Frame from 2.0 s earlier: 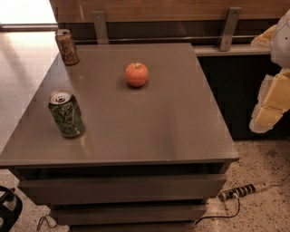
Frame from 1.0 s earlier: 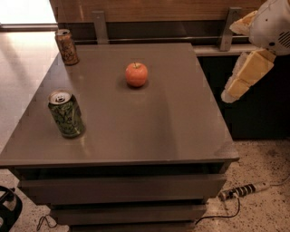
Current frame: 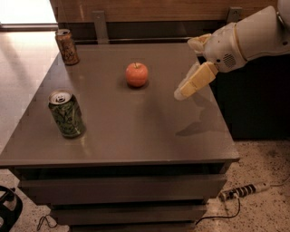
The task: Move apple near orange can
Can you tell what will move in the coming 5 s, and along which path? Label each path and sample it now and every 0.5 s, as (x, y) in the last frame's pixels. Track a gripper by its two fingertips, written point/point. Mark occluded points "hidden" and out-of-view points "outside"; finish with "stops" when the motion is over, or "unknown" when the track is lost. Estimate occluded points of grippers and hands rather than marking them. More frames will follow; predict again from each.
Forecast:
robot gripper: (178, 97)/(189, 42) (164, 91)/(178, 40) (150, 86)/(167, 38) (140, 80)/(158, 36) (137, 75)/(155, 37) (139, 77)/(158, 42) (135, 84)/(155, 51) (134, 84)/(153, 52) (129, 84)/(148, 53) (126, 82)/(138, 60) (125, 80)/(132, 64)

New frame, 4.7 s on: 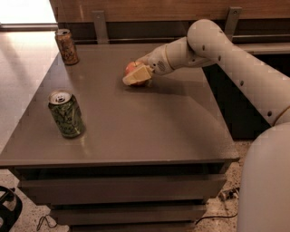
red apple: (136, 74) (135, 73) (134, 73) (133, 70) (129, 61) (121, 51) (109, 45) (95, 44) (83, 47) (77, 53) (77, 62)
robot gripper: (125, 82)/(135, 63) (125, 80)/(132, 64) (124, 79)/(131, 64) (122, 76)/(129, 61) (118, 67)/(126, 52) (111, 56)/(119, 43) (97, 50)/(106, 37) (84, 49)/(92, 36) (71, 52)/(81, 39) (65, 58)/(74, 45) (66, 66)/(75, 54)

